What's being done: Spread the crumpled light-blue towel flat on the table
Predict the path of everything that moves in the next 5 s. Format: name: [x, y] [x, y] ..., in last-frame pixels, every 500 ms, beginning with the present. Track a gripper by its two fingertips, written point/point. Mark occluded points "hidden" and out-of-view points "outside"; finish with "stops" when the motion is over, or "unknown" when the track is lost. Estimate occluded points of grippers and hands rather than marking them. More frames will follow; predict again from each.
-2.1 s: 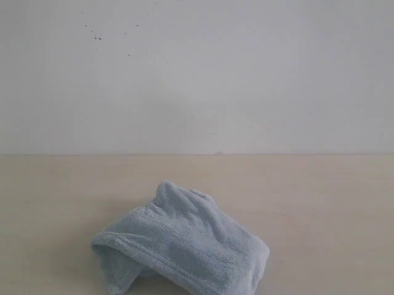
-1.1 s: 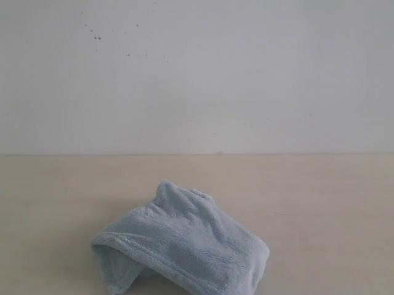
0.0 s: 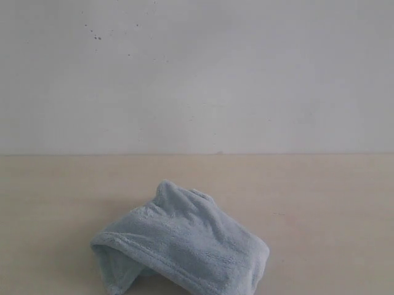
light-blue towel: [183, 243] [183, 243] [183, 243] [183, 243] [183, 243] [184, 242] [188, 239] [210, 218] [228, 211] [237, 222] [245, 237]
robot's left gripper: outside [23, 180]/[26, 180] outside [58, 231]/[69, 240] [129, 270]/[138, 279] [138, 260]/[140, 261] [123, 249]/[124, 250] [123, 259]/[125, 260] [141, 265]/[171, 291] [182, 288]/outside [166, 282]/outside
robot's right gripper: outside [326, 214]/[326, 214] [231, 250]/[231, 250] outside/[220, 281] outside/[213, 283] [228, 281]/[229, 279] [236, 227]/[236, 226] [243, 145]/[243, 144] [256, 122]/[257, 122] [255, 136]/[256, 135] [226, 166]/[227, 165]

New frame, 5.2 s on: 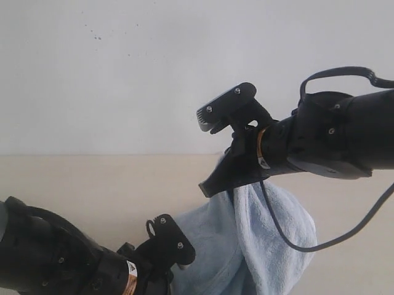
light-blue towel: [247, 242] [247, 242] [242, 243] [199, 183] [198, 199] [213, 224] [210, 231] [207, 238] stops
robot's left gripper: [169, 285]/outside [169, 280]/outside [163, 280]/[165, 283] [59, 113]/[62, 115] [55, 146]/[57, 148] [104, 162]/[106, 165] [81, 176]/[83, 178] [81, 176]/[83, 179] [82, 177]/[84, 179] [90, 178]/[92, 180] [90, 178]/[92, 180]
robot's right gripper: [227, 165]/[228, 165] [228, 165]/[229, 165] [244, 170]/[244, 169] [273, 111]/[274, 110] [262, 134]/[277, 124] [264, 148]/[291, 130] [305, 148]/[347, 119] [225, 248]/[270, 234] [216, 281]/[261, 277] [216, 294]/[261, 289] outside

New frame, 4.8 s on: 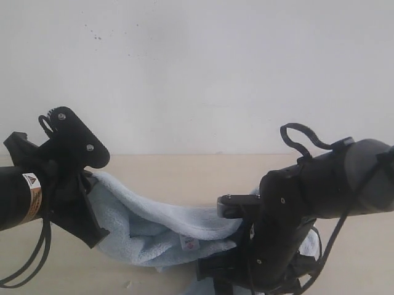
light-blue towel: [207, 238] [206, 235] [188, 216] [208, 212] [210, 208] [221, 219] [221, 237] [223, 231] [227, 218] [229, 217] [228, 235]
robot's left gripper: [90, 178]/[92, 180] [89, 178]/[91, 180] [56, 135]/[59, 137] [32, 87]/[35, 89] [11, 86]/[15, 89] [47, 142]/[50, 144] [56, 177]/[59, 179] [62, 73]/[66, 74] [94, 117]/[96, 119] [64, 184]/[67, 186] [56, 271]/[59, 273]
robot's right gripper: outside outside [306, 210]/[307, 209] outside outside outside [389, 186]/[389, 186] [375, 87]/[376, 87] [379, 111]/[379, 111] outside outside

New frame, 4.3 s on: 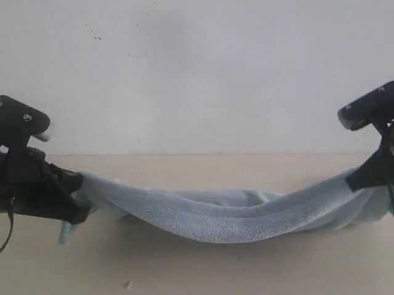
light-blue towel: [229, 210] [228, 228] [227, 245] [227, 252] [227, 252] [227, 252] [225, 252] [220, 254] [217, 254] stops
robot's left gripper: [75, 176]/[78, 178] [59, 255]/[62, 257] [56, 272]/[65, 278] [49, 265]/[89, 280] [49, 248]/[85, 267] outside outside outside [98, 255]/[100, 257] [205, 259]/[206, 260] [221, 246]/[222, 247]
robot's right gripper: outside outside outside outside [284, 274]/[318, 266] [285, 262]/[287, 262] [285, 258]/[285, 258] [286, 257]/[287, 257] [387, 216]/[388, 216] outside outside

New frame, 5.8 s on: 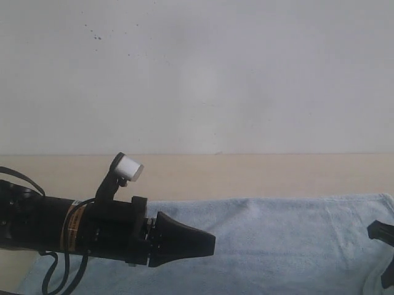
light-blue towel: [215, 254] [211, 254] [207, 253] [206, 253] [206, 253] [206, 253] [201, 253] [197, 253] [194, 253] stops
robot's left gripper: [220, 245]/[221, 246] [218, 247]/[219, 248] [217, 249]/[218, 250] [210, 251]/[211, 252] [216, 250]/[217, 251] stops
robot's right gripper: [386, 285]/[387, 285] [334, 276]/[363, 284] [304, 263]/[332, 268] [300, 245]/[327, 251] [365, 242]/outside [371, 265]/outside [341, 260]/[368, 262] [319, 252]/[343, 257] [305, 256]/[326, 265] [304, 268]/[327, 282] [315, 277]/[328, 285]

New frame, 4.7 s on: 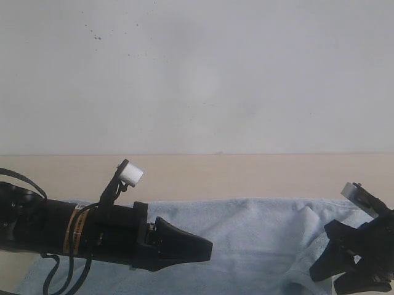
light-blue towel: [193, 253] [193, 253] [204, 254] [214, 255] [217, 256] stops
robot's left gripper: [216, 250]/[217, 251] [216, 250]/[217, 251] [216, 251]/[217, 252] [216, 251]/[217, 252] [216, 251]/[217, 252] [217, 248]/[218, 249] [217, 244]/[218, 245] [216, 239]/[217, 240] [216, 239]/[217, 240] [183, 238]/[184, 239] [121, 202]/[123, 203]
robot's right gripper: [311, 275]/[335, 289] [314, 275]/[326, 282] [317, 273]/[318, 274] outside outside outside outside outside [380, 222]/[381, 222] outside outside

